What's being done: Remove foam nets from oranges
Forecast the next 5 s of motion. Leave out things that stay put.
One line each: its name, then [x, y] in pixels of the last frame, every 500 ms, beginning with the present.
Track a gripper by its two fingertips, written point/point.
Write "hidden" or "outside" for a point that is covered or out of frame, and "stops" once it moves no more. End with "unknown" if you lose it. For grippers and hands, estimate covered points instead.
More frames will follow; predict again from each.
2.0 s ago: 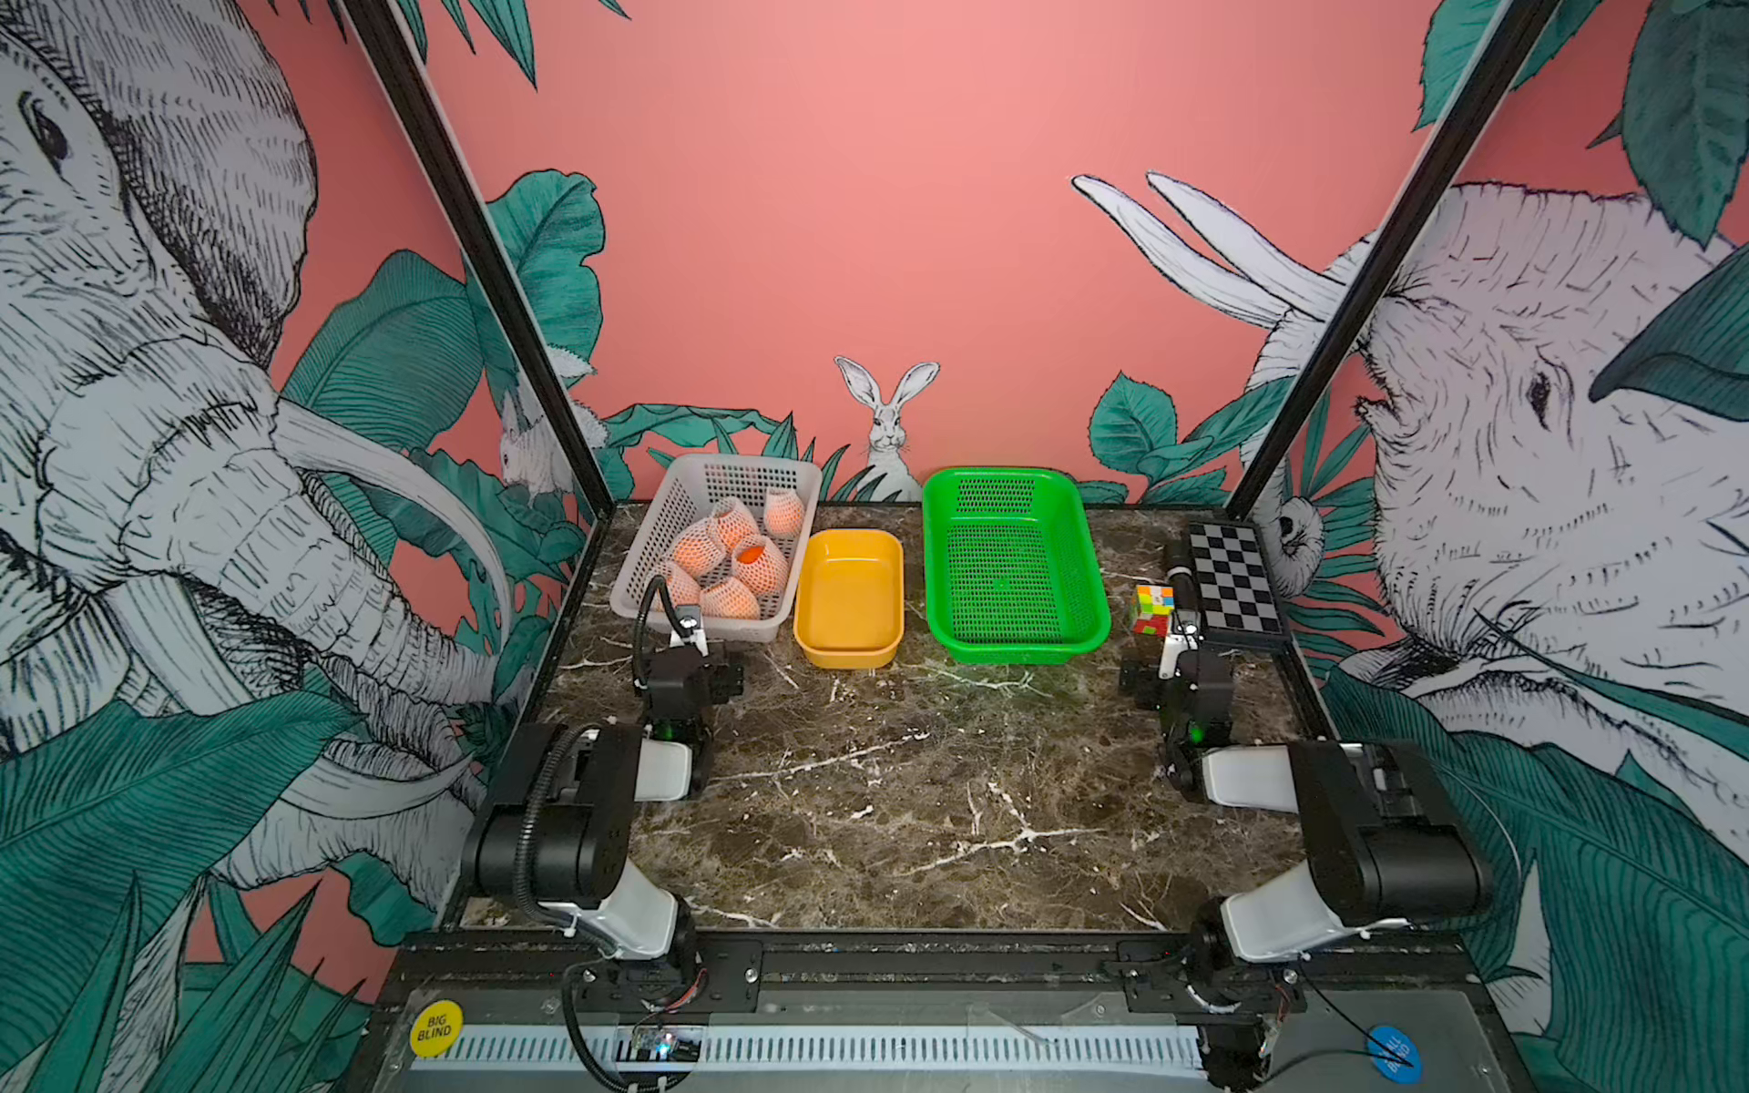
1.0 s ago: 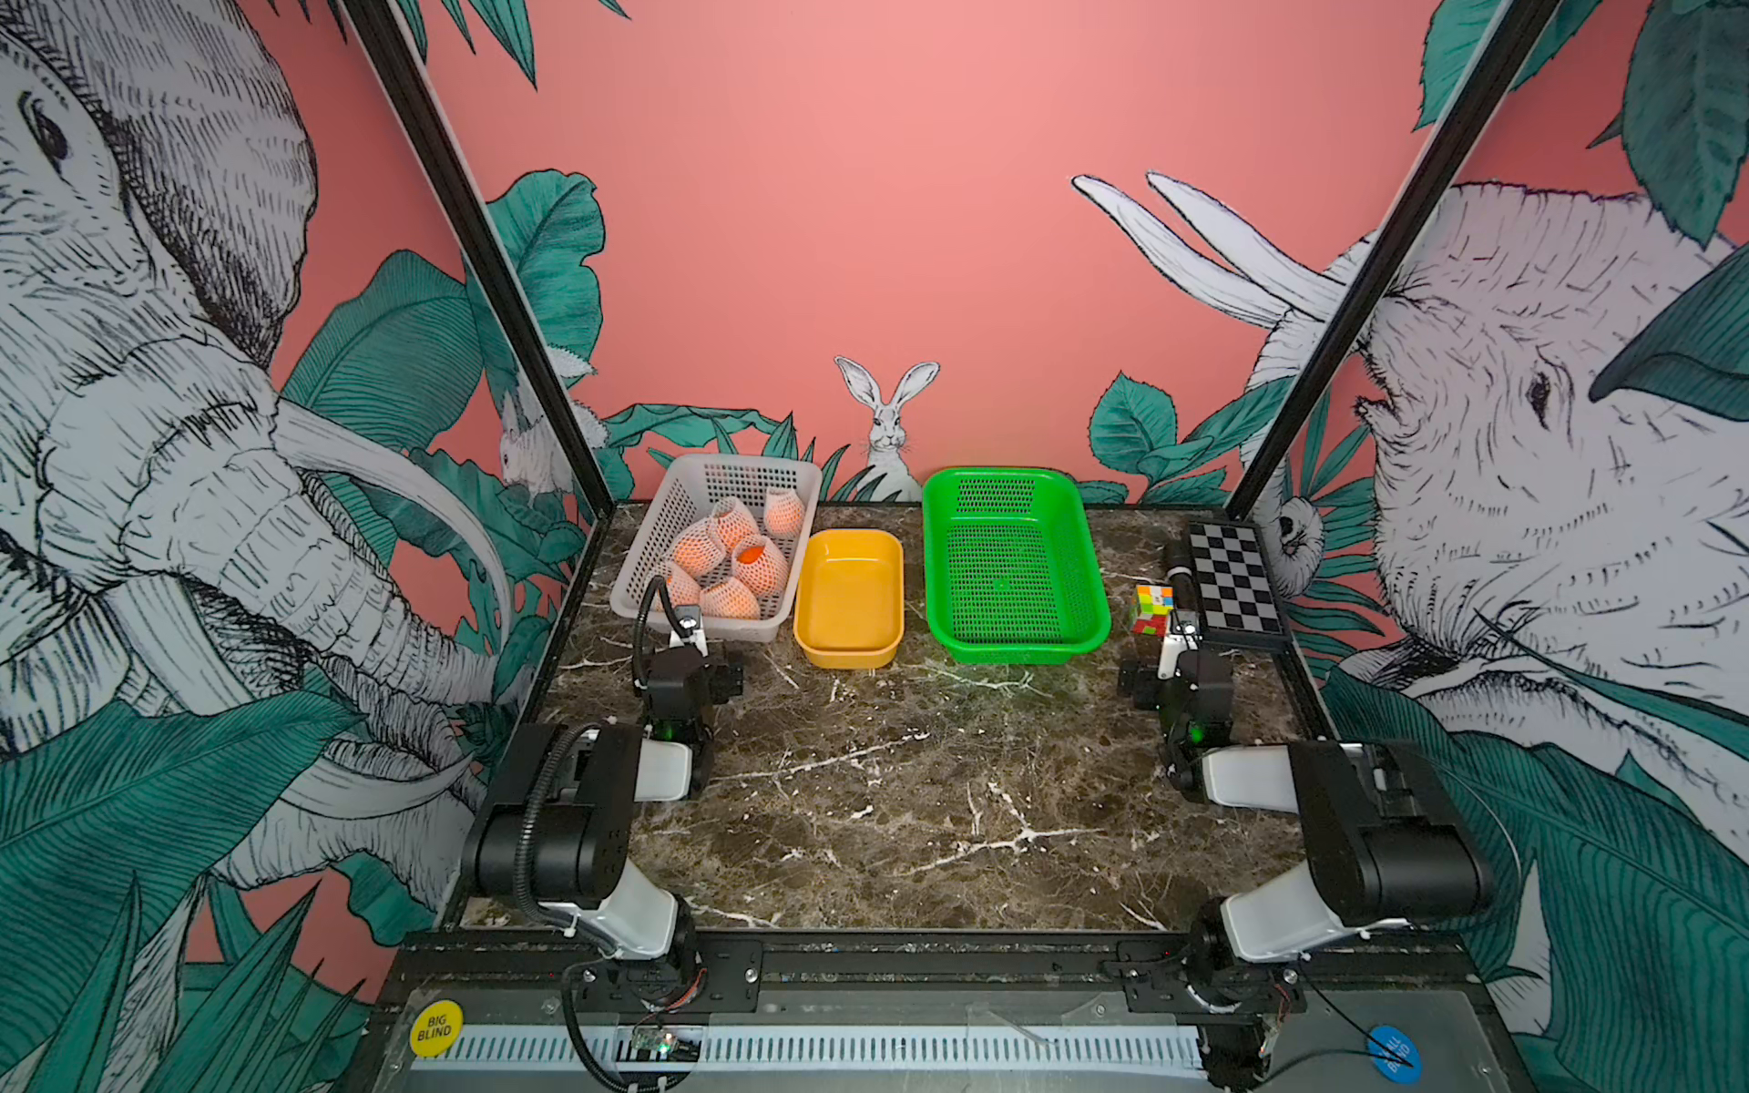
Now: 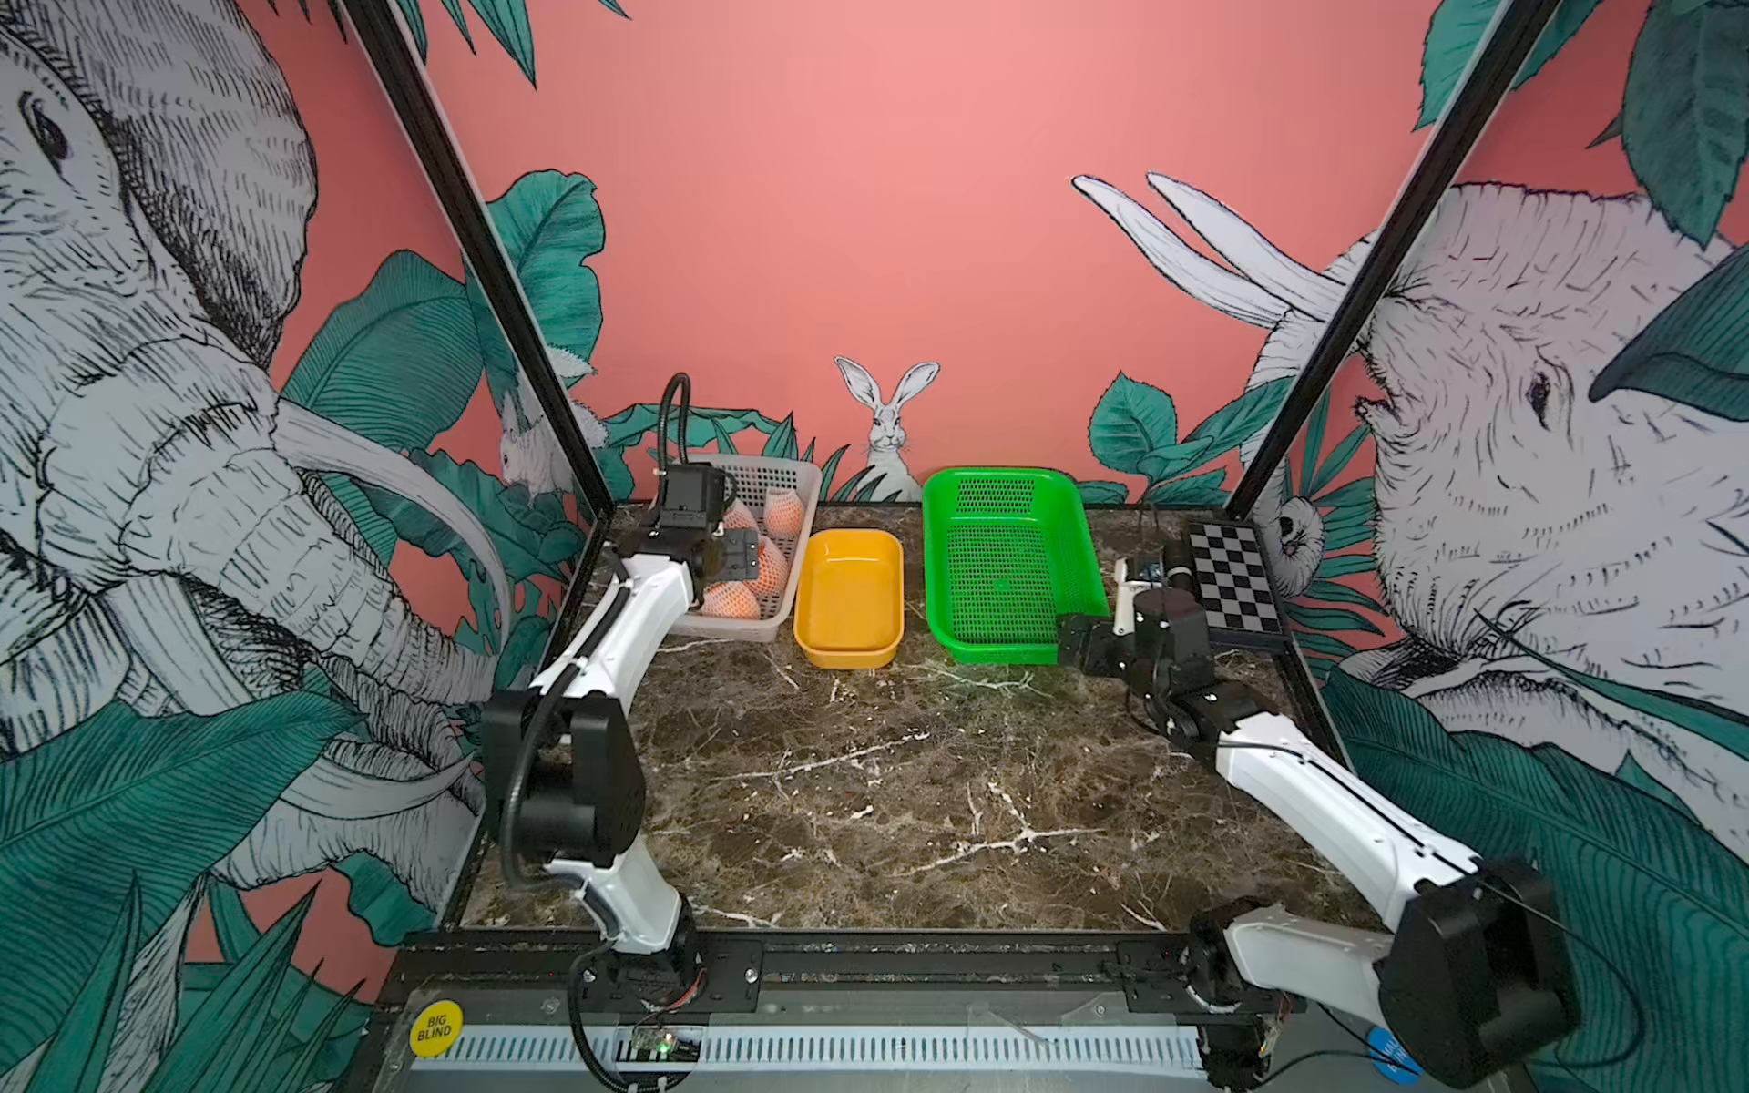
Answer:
left gripper: [708, 544]/[752, 552] [727, 525]/[768, 533] [738, 525]/[779, 533] [743, 536]/[784, 544] [743, 541]/[784, 550] [743, 546]/[785, 554] [743, 555]/[786, 561] [737, 557]/[781, 565] [730, 550]/[774, 558] [720, 530]/[767, 538] [743, 558]/[789, 573]
right gripper: [1063, 653]/[1079, 620] [1025, 659]/[1033, 623] [1019, 656]/[1025, 623] [1014, 650]/[1017, 618] [1008, 652]/[1013, 618] [1002, 653]/[1007, 618] [997, 653]/[1002, 618] [995, 650]/[1000, 618] [993, 649]/[998, 615] [986, 647]/[986, 611] [981, 693]/[963, 654]

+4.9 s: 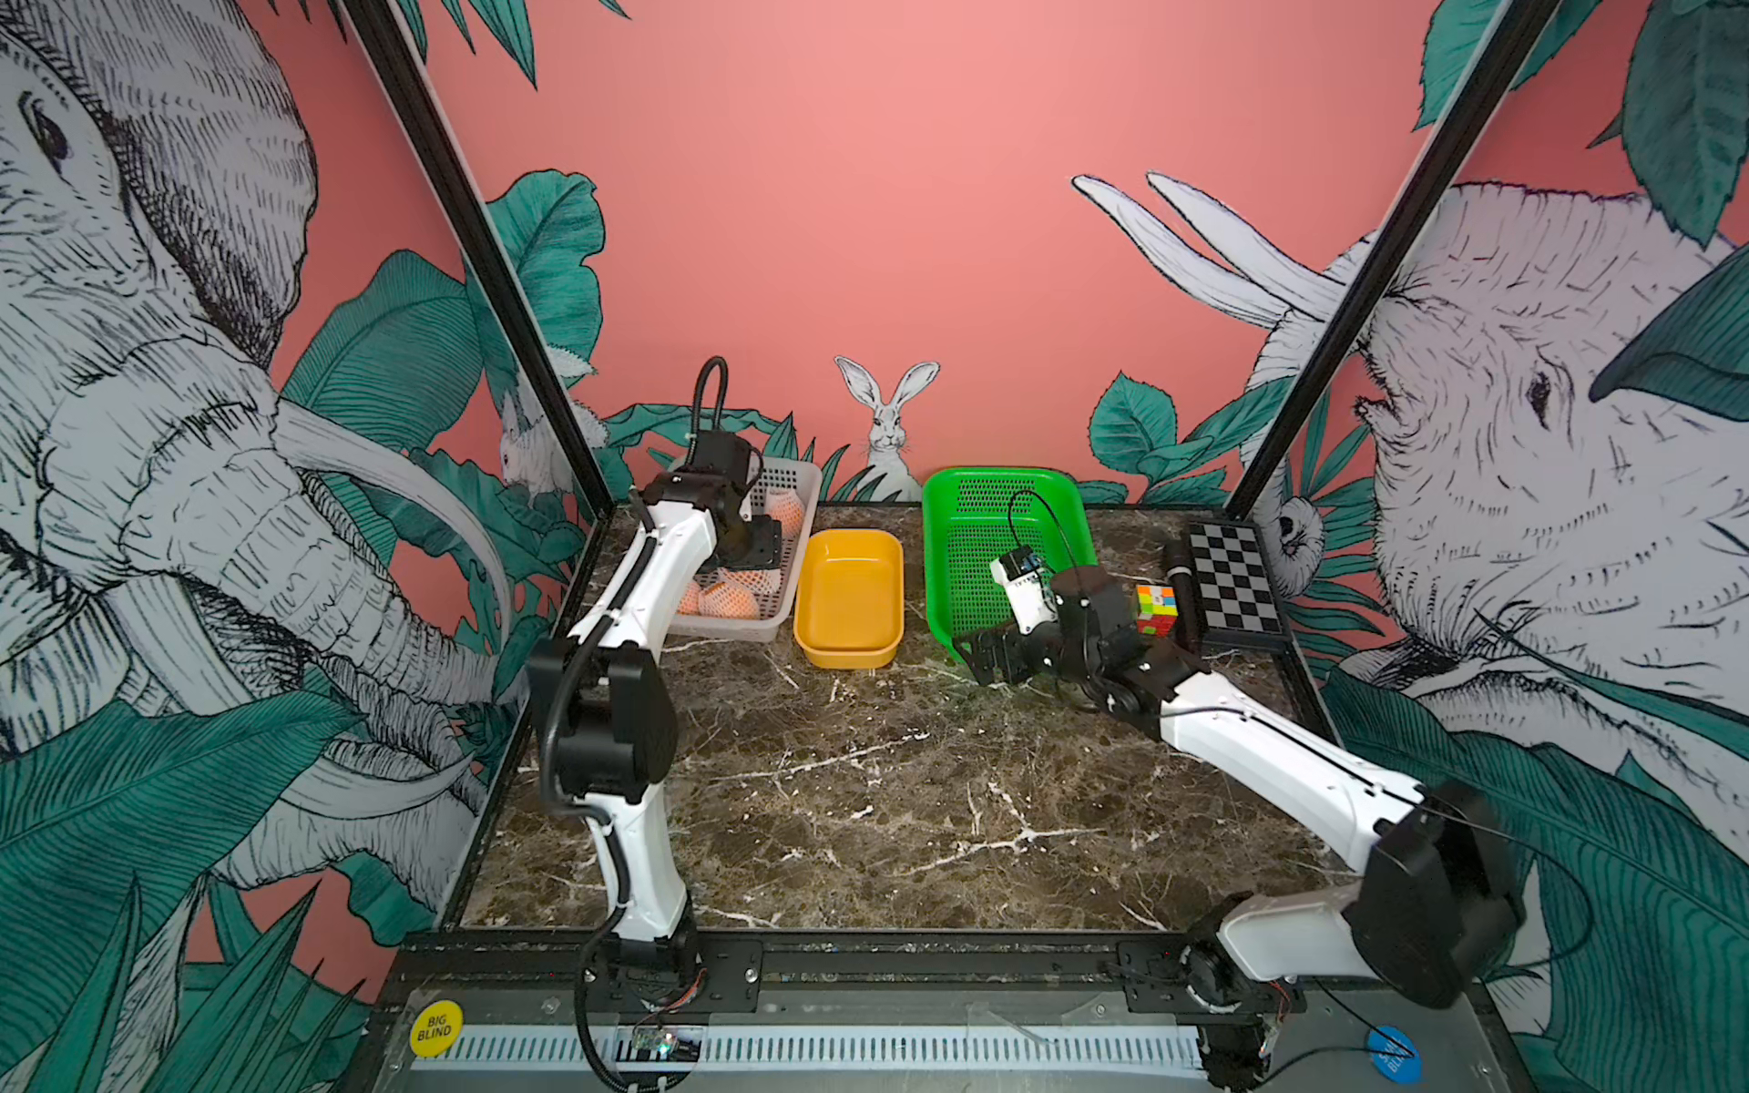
orange fruit: [752, 557] [834, 675] [868, 735] [883, 767] [892, 784] stops
white foam net: [752, 560] [834, 680] [868, 739] [883, 770] [892, 787] stops
left gripper: [730, 544]/[779, 555] [828, 650]/[853, 691] [869, 713]/[885, 760] [891, 745]/[896, 801] [903, 762]/[903, 822] [905, 762]/[903, 824] [906, 762]/[901, 824] [900, 760]/[892, 825] stops
right gripper: [978, 678]/[962, 639] [997, 795]/[973, 751] [1002, 822]/[974, 780] [1001, 838]/[971, 795] [1000, 847]/[969, 803] [1001, 850]/[967, 806] [1003, 859]/[962, 815] [1002, 865]/[955, 822] stops

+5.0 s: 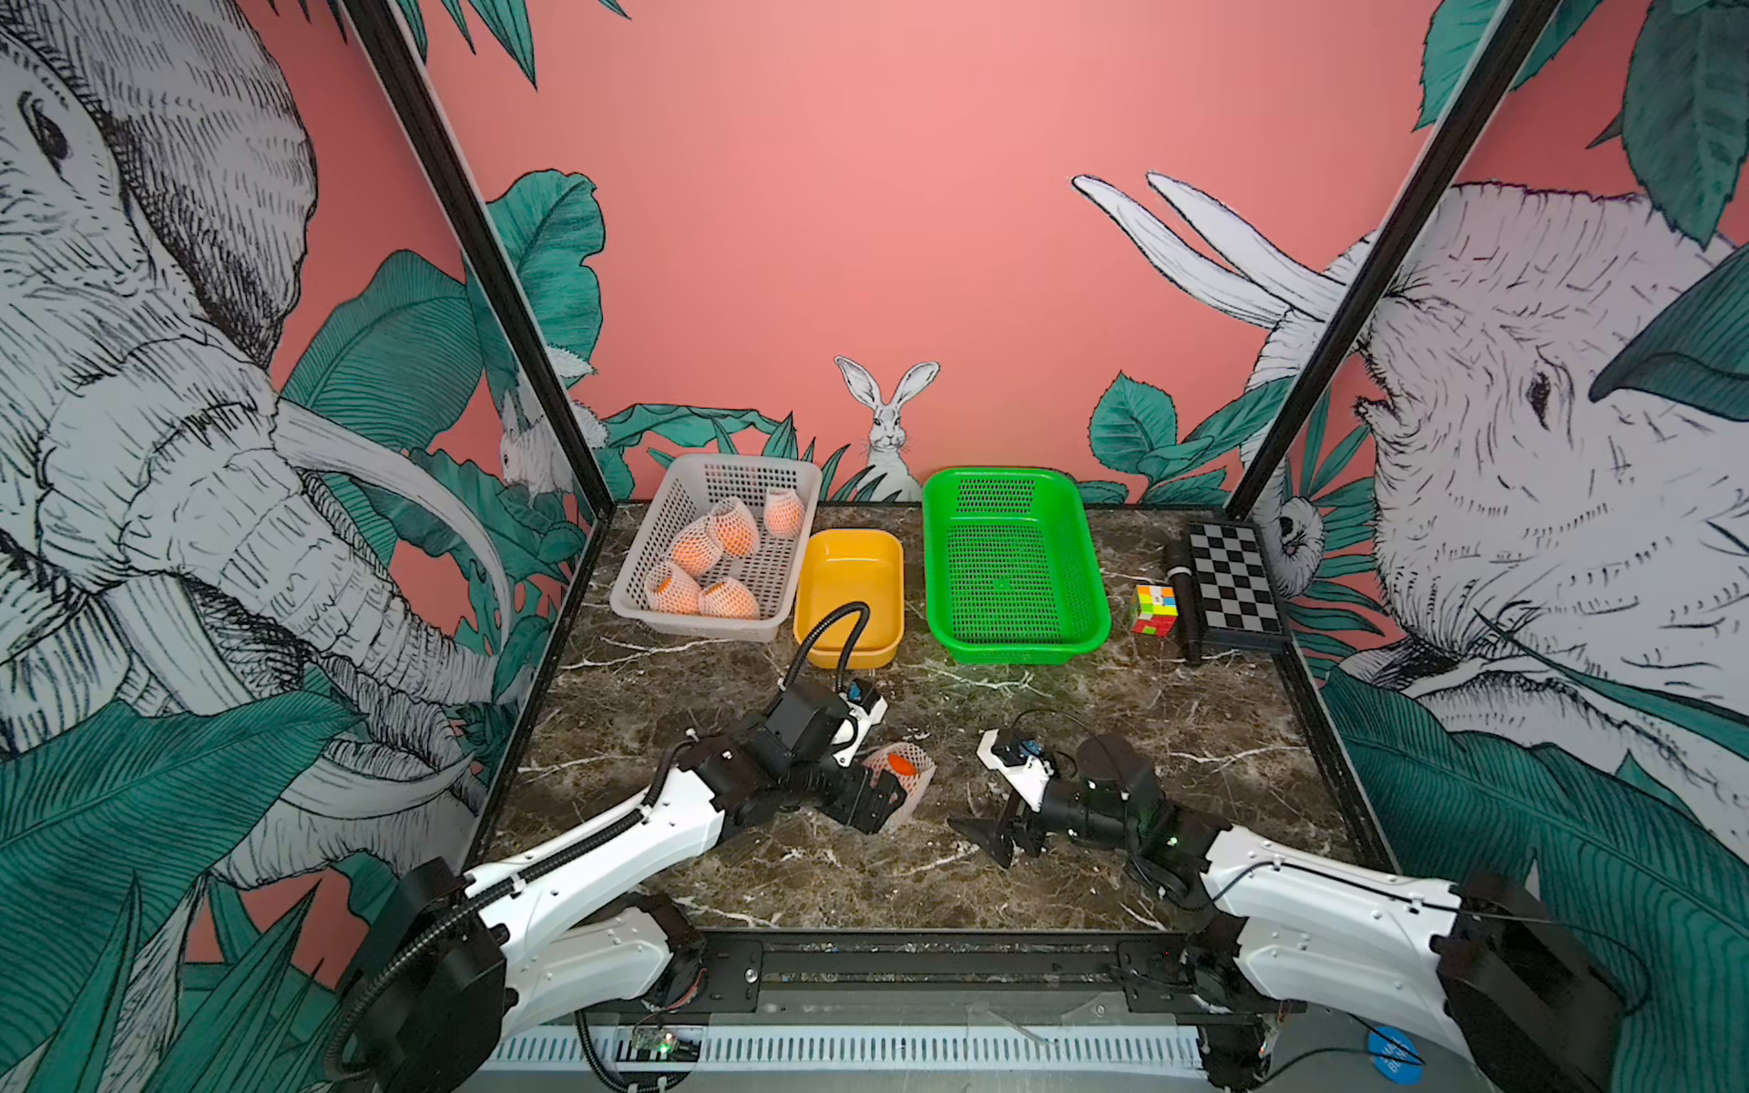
left gripper: [891, 762]/[883, 825] [896, 771]/[874, 820] [899, 762]/[874, 806] [893, 740]/[863, 785] [876, 738]/[854, 779] [869, 741]/[850, 781] [861, 746]/[842, 787] [856, 748]/[837, 788] [851, 747]/[832, 785] [851, 740]/[832, 780] [863, 735]/[834, 777]
right gripper: [997, 863]/[948, 822] [992, 858]/[943, 820] [992, 861]/[943, 820] [980, 845]/[930, 805] [959, 813]/[916, 776] [946, 814]/[905, 781] [920, 812]/[885, 781] [912, 807]/[881, 778] [914, 798]/[888, 773] [915, 787]/[891, 764] [917, 772]/[897, 756]

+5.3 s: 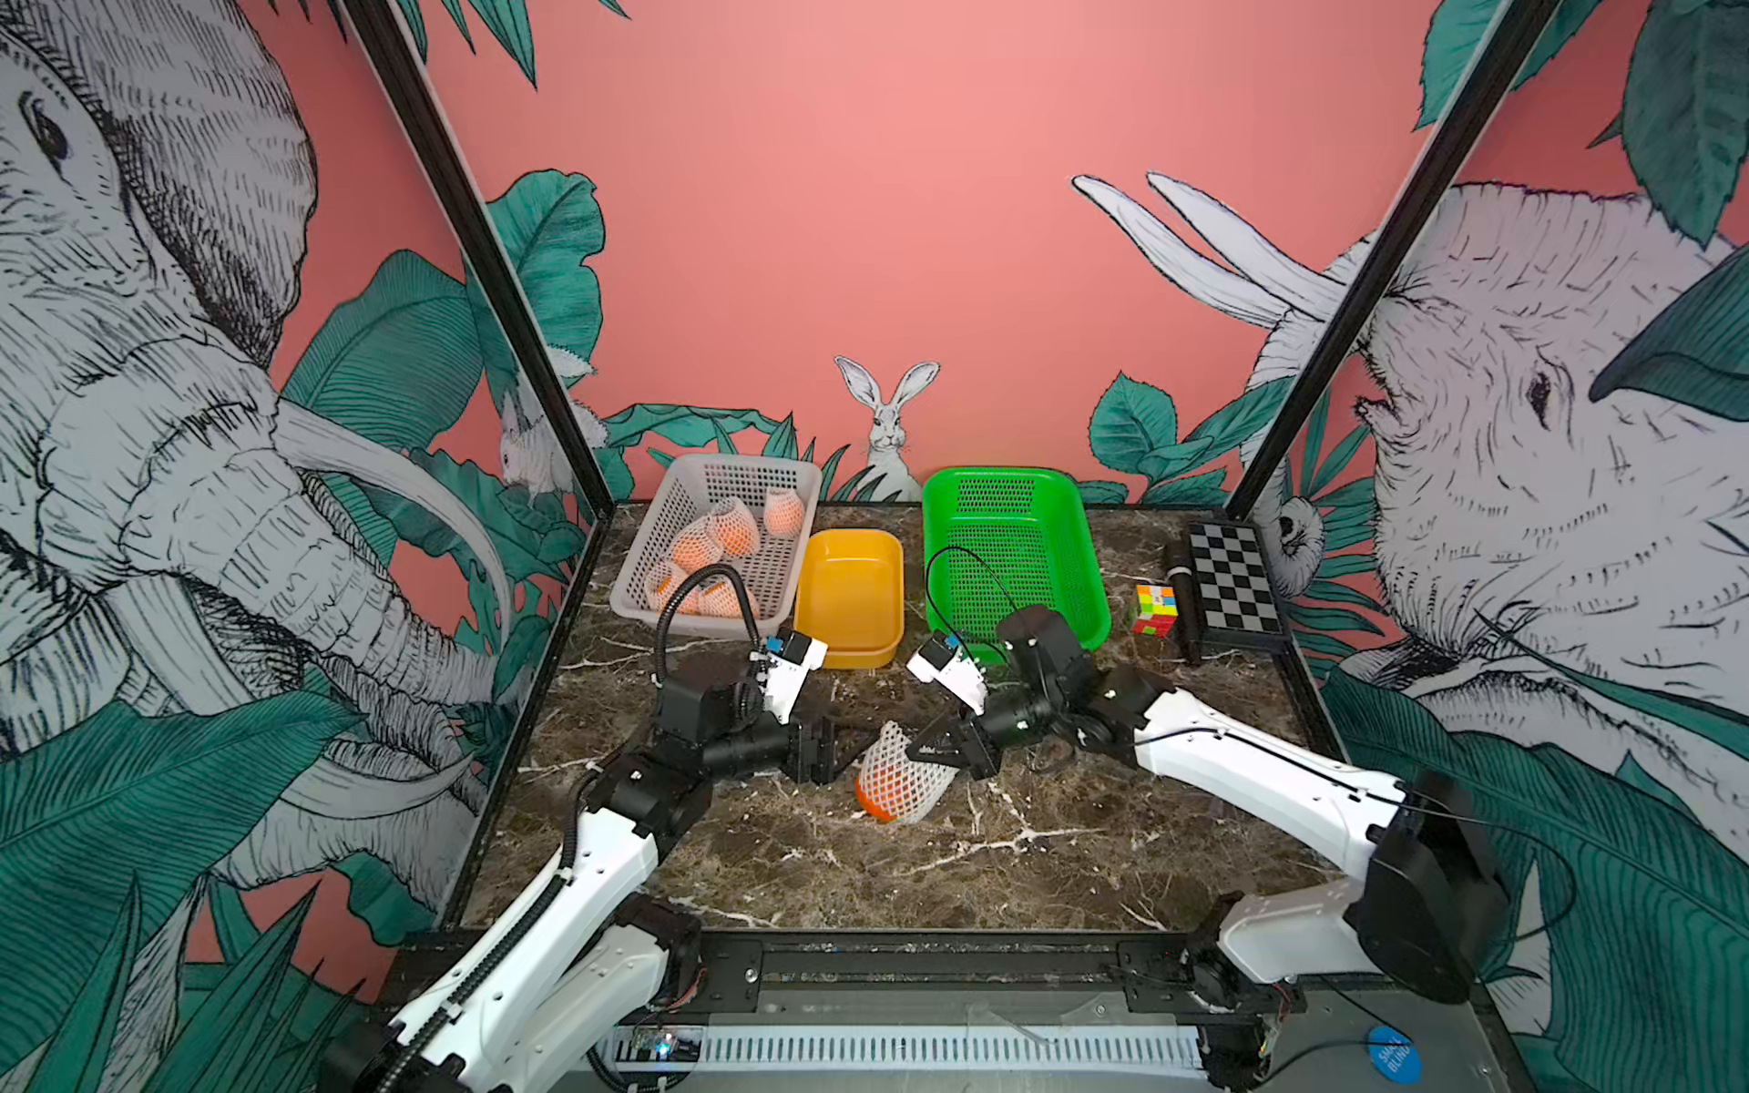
white foam net: [902, 776] [910, 776] [893, 736] [871, 619] [864, 572] [865, 576] [865, 580] [854, 583] [864, 593] [875, 600] [881, 601]
left gripper: [874, 735]/[834, 779] [905, 773]/[850, 812] [885, 719]/[848, 742] [863, 607]/[846, 630] [863, 549]/[858, 569] [874, 551]/[868, 570] [881, 552]/[875, 571] [869, 551]/[864, 570] [885, 560]/[881, 582] [897, 565]/[896, 589] [896, 561]/[897, 585]
right gripper: [918, 762]/[905, 751] [924, 765]/[910, 754] [967, 766]/[920, 746] [1009, 753]/[963, 713] [1022, 738]/[983, 700] [1019, 738]/[979, 700] [1017, 738]/[976, 700] [1017, 738]/[976, 700] [1006, 742]/[966, 704] stops

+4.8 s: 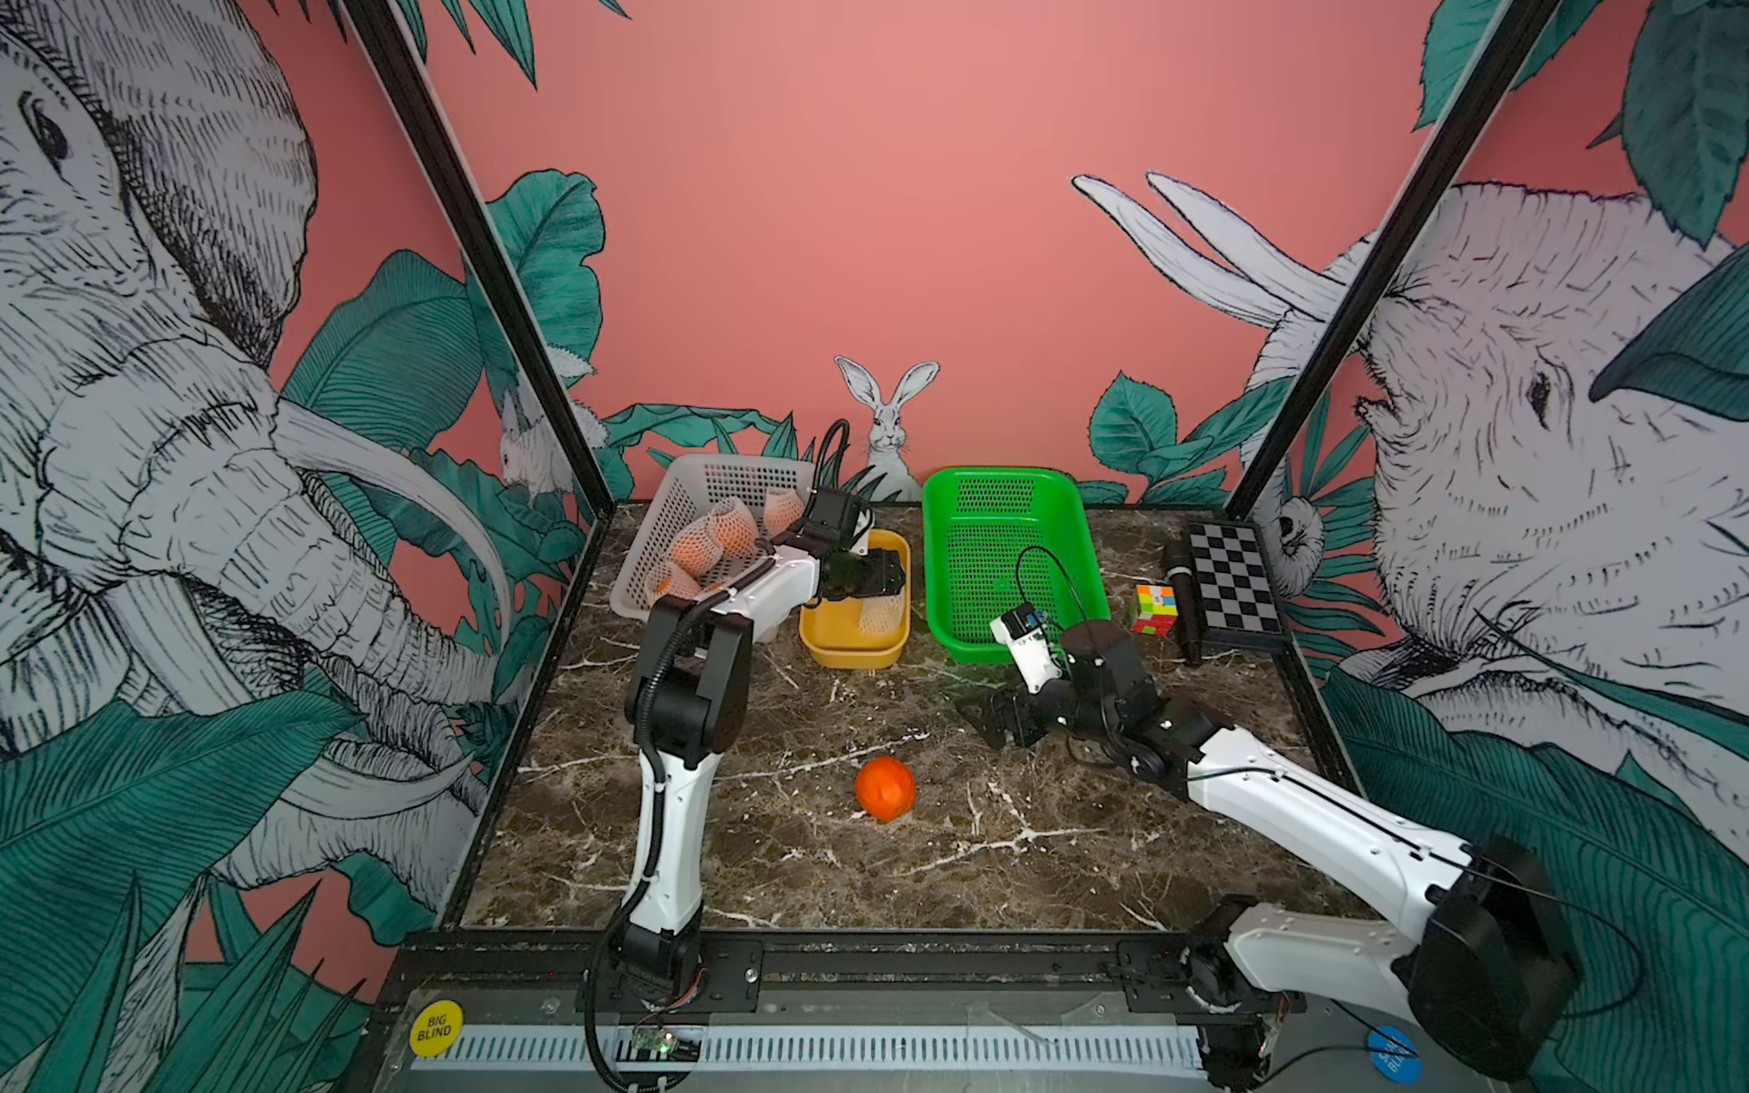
orange fruit: [885, 790] [885, 790] [885, 790] [885, 790] [885, 790] [885, 790] [885, 788] [893, 762] [905, 721] [931, 646] [966, 549]
left gripper: [899, 563]/[899, 587] [891, 557]/[894, 582] [889, 557]/[889, 584] [897, 558]/[897, 584] [891, 561]/[891, 590] [885, 563]/[885, 596] [872, 596]/[872, 631] [863, 608]/[863, 644] [858, 605]/[858, 643] [858, 593]/[858, 631] [863, 574]/[863, 612]
right gripper: [995, 746]/[957, 708] [989, 749]/[951, 710] [987, 746]/[948, 708] [983, 761]/[943, 723] [974, 797]/[931, 760] [965, 833]/[918, 798] [922, 830]/[881, 776] [912, 804]/[874, 745] [924, 765]/[888, 707] [940, 682]/[915, 632] [959, 570]/[952, 532]

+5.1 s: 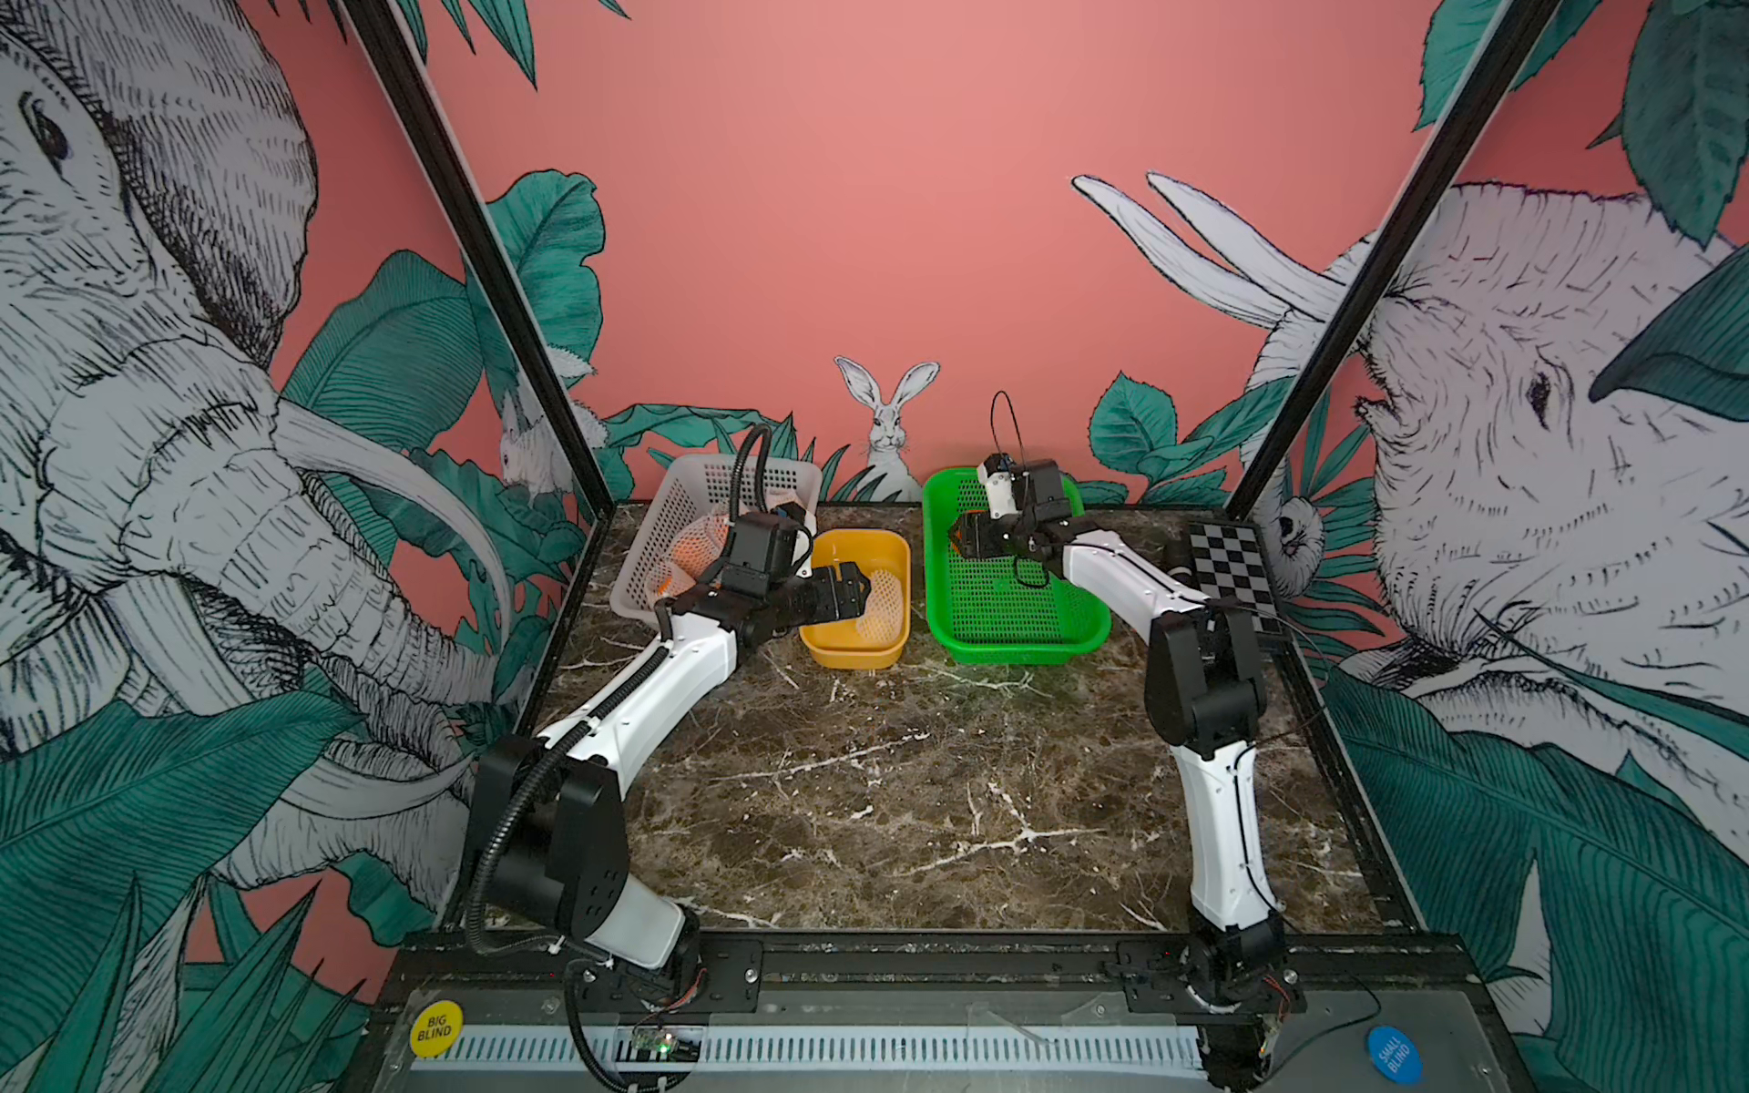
left gripper: [864, 571]/[864, 609] [866, 571]/[866, 609] [866, 566]/[866, 607] [866, 569]/[866, 607] [866, 573]/[866, 612] [864, 587]/[864, 626] [862, 587]/[862, 626] [836, 585]/[842, 620] [711, 571]/[755, 579] stops
right gripper: [962, 555]/[957, 519] [957, 538]/[954, 506] [948, 533]/[948, 500] [948, 532]/[951, 499] [965, 533]/[965, 498] [963, 552]/[964, 519] [954, 544]/[957, 512] [951, 555]/[953, 525] [950, 599]/[943, 564] [945, 618]/[929, 585] [943, 604]/[929, 568]

